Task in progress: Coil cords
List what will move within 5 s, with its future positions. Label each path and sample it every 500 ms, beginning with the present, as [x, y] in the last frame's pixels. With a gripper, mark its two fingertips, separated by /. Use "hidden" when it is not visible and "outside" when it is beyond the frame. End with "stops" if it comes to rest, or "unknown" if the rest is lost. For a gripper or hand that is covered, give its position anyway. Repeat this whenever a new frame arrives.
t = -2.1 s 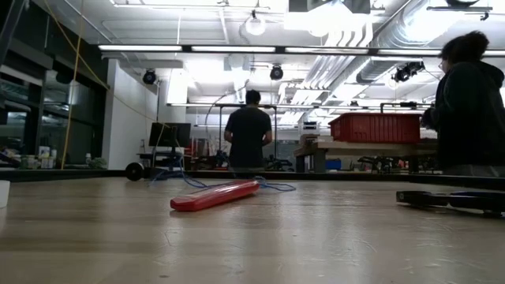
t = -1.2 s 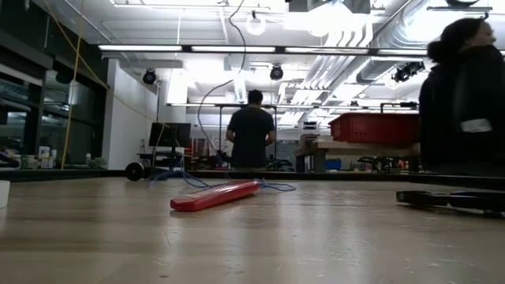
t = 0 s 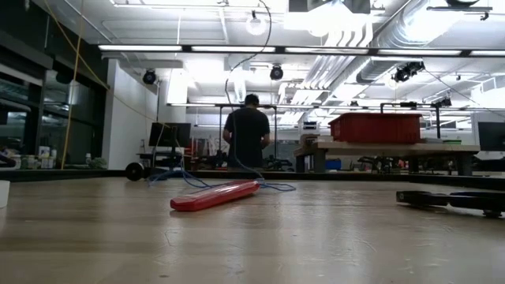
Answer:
blue cord: [227, 156] [225, 156] [224, 156] [223, 156] [223, 156] [222, 156] [218, 156] stops

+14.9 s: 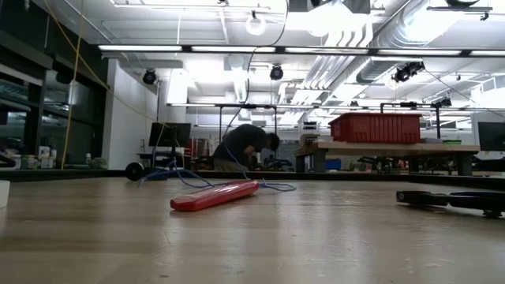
robot's right gripper: outside [277, 3]/[277, 3] outside outside outside outside outside outside outside outside outside

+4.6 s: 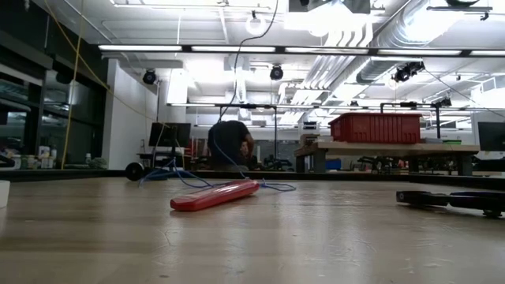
blue cord: [219, 156] [223, 156] [226, 156] [228, 156] [229, 156] [228, 156] [226, 156] [224, 156] [221, 157] [217, 157] [214, 158]
robot's right gripper: outside outside outside outside outside outside outside outside outside outside outside/[240, 2]

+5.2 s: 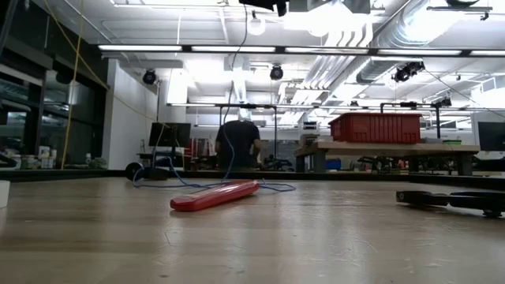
blue cord: [213, 159] [213, 159] [211, 156] [209, 152] [213, 151] [218, 150] [218, 150] [217, 149] [222, 150] [237, 151] [239, 151]
robot's right gripper: outside/[239, 2] [238, 15]/[238, 16] outside outside outside outside outside outside outside outside outside

